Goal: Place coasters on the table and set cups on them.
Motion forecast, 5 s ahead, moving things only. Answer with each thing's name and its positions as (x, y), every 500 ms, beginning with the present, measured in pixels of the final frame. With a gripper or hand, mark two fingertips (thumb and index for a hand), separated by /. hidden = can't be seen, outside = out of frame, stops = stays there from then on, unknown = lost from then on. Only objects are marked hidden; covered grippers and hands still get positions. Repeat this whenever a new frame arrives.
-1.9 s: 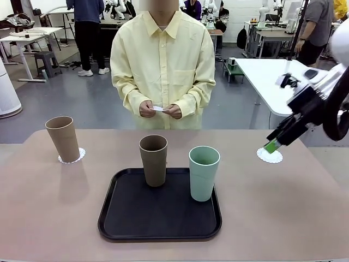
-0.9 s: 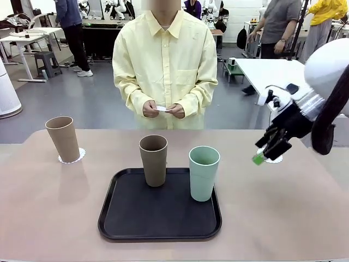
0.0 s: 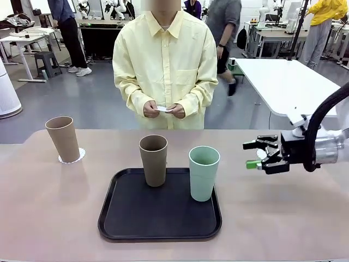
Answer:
mint green cup: (203, 173) (203, 173) (203, 173) (203, 173) (203, 173) (203, 173) (203, 173) (202, 173) (200, 174) (199, 174) (210, 157)
robot's right gripper: (243, 148)/(246, 165) (233, 159)/(237, 177) (232, 161)/(236, 179) (225, 164)/(230, 184) (217, 169)/(222, 189) (210, 167)/(216, 188) (206, 169)/(212, 189) (201, 170)/(207, 190) (196, 172)/(202, 192) (194, 173)/(199, 193) (191, 175)/(195, 191)

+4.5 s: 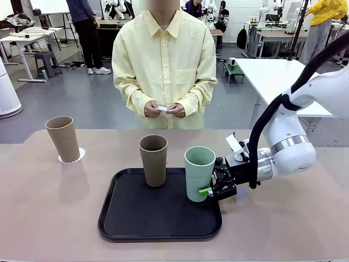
mint green cup: (199, 174) (210, 157) (222, 140) (233, 124) (257, 117) (281, 110) (290, 108) (293, 109) (286, 116) (281, 128) (279, 132)
robot's right gripper: (194, 173)/(199, 193) (191, 175)/(195, 191) (199, 160)/(202, 174) (225, 128)/(227, 141) (228, 129)/(230, 142) (275, 112)/(275, 122) (286, 112)/(286, 121) (286, 112)/(285, 121) (275, 121)/(277, 130) (274, 131)/(277, 140) (273, 137)/(277, 145)

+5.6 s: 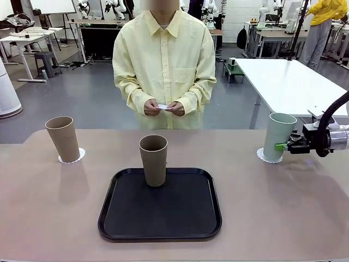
robot's right gripper: (270, 138)/(275, 147) (269, 137)/(273, 146) (268, 139)/(273, 148) (269, 138)/(274, 148) (273, 140)/(278, 151) (280, 144)/(285, 155) (302, 135)/(301, 145) (315, 119)/(307, 128) (309, 119)/(299, 129) stops

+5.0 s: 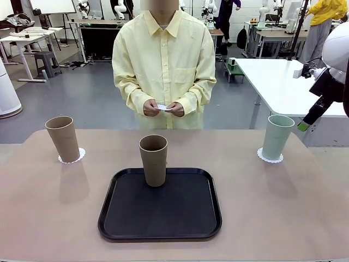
white paper coaster: (162, 108) (162, 108) (162, 108) (162, 108) (162, 108) (162, 108) (161, 108) (162, 108) (162, 112) (163, 132) (164, 146)
hand on the right: (167, 107)/(165, 111) (167, 106)/(165, 111) (167, 108)/(165, 111) (167, 108)/(166, 112) (167, 108)/(166, 112) (167, 108)/(165, 112) (167, 108)/(166, 112) (168, 108)/(167, 111) (168, 112)/(167, 115) (170, 131)/(170, 134) (173, 142)/(171, 143)
robot's right gripper: (310, 118)/(300, 129) (329, 121)/(316, 127) outside outside outside outside outside outside stops

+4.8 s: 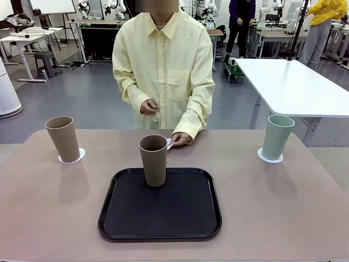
hand on the left: (156, 108)/(158, 111) (156, 109)/(157, 112) (156, 113)/(154, 116) (150, 114)/(149, 118) (151, 114)/(149, 117) (156, 115)/(155, 119) (157, 120)/(157, 124) (152, 128)/(150, 132) outside outside outside
hand on the right: (171, 142)/(172, 145) (177, 142)/(168, 141) (154, 116)/(156, 121) (148, 118)/(149, 122) (149, 117)/(150, 121) (155, 117)/(156, 121) (166, 121)/(166, 125) (177, 129)/(177, 133) outside outside outside
robot's right gripper: outside outside outside outside outside outside outside outside (279, 109)/(273, 122) (249, 140)/(243, 157) (246, 138)/(241, 155)

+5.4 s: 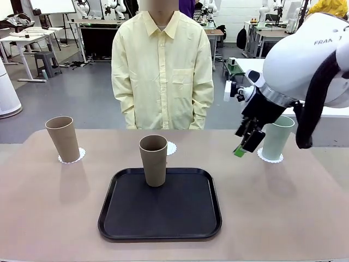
robot's right gripper: (240, 137)/(238, 155) (197, 128)/(202, 150) (195, 139)/(198, 158) (189, 146)/(192, 164) (189, 146)/(192, 163) (183, 145)/(183, 162) (171, 154)/(171, 172) (167, 150)/(166, 168) (167, 162)/(165, 179) (165, 162)/(163, 179) (160, 160)/(158, 177)

